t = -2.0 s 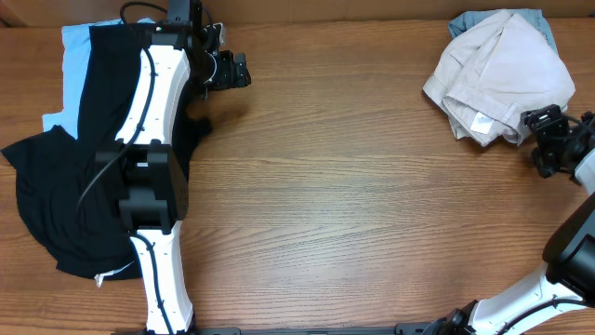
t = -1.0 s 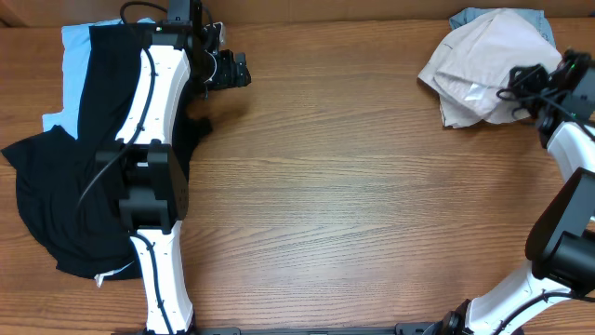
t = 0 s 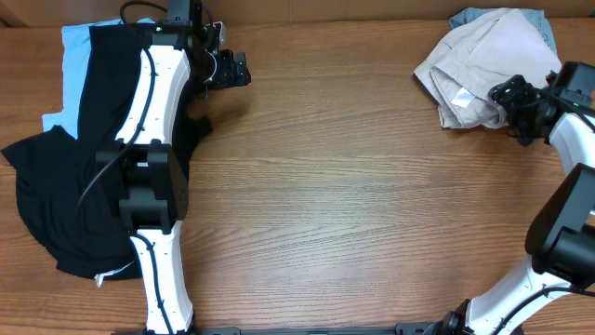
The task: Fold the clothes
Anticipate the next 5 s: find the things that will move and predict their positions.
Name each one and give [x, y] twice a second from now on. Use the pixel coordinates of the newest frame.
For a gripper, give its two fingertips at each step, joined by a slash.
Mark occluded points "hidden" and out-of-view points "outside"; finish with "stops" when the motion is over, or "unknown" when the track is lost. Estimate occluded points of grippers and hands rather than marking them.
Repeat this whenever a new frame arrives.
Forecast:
beige folded shorts: [489, 69] [492, 69] [487, 65] [484, 59] [488, 50] [495, 33] [496, 33] [522, 2] [514, 25] [519, 41] [520, 43]
robot's right gripper: [494, 93]/[514, 124] [511, 101]/[528, 135] [495, 95]/[508, 117] [496, 96]/[497, 98] [505, 67]/[507, 69] [536, 16]/[538, 18] [526, 28]/[527, 30] outside [526, 35]/[530, 40] [514, 70]/[529, 98] [550, 4]/[587, 27]

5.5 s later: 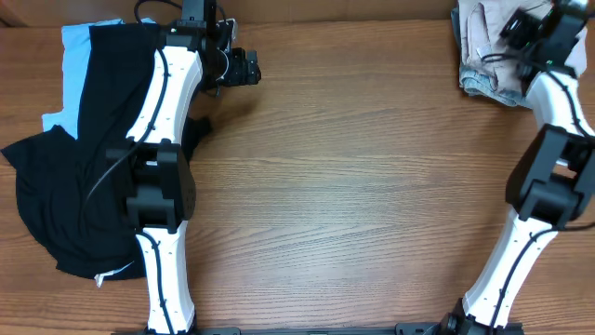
beige folded shorts: [521, 45] [519, 48] [516, 52] [511, 56] [507, 60] [513, 58] [481, 57] [464, 57] stops
folded light blue denim shorts: [505, 55] [504, 56] [502, 59] [498, 65] [494, 71] [499, 70] [467, 68] [454, 66] stops
robot's right gripper: [518, 20]/[556, 39] [502, 44]/[538, 61] [484, 62]/[520, 78] [472, 79]/[508, 96] [491, 66]/[526, 85] [492, 66]/[531, 77] [450, 65]/[492, 61] [441, 64]/[482, 59] [446, 52]/[491, 48] outside/[556, 2] [488, 7]/[548, 18]

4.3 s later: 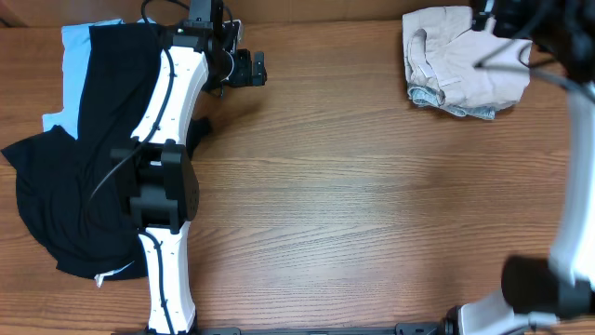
robot's left gripper: [228, 80]/[266, 77] [228, 80]/[266, 77] [228, 80]/[266, 77] [228, 80]/[266, 77] [228, 80]/[266, 77] [228, 80]/[266, 77] [228, 80]/[266, 77] [228, 80]/[266, 77] [192, 53]/[239, 55] [120, 128]/[177, 133] [139, 178]/[194, 181]
robot's right gripper: outside/[534, 3] outside/[554, 5] [479, 8]/[538, 18] [449, 113]/[502, 116] [431, 177]/[475, 178] [428, 187]/[472, 188] stops

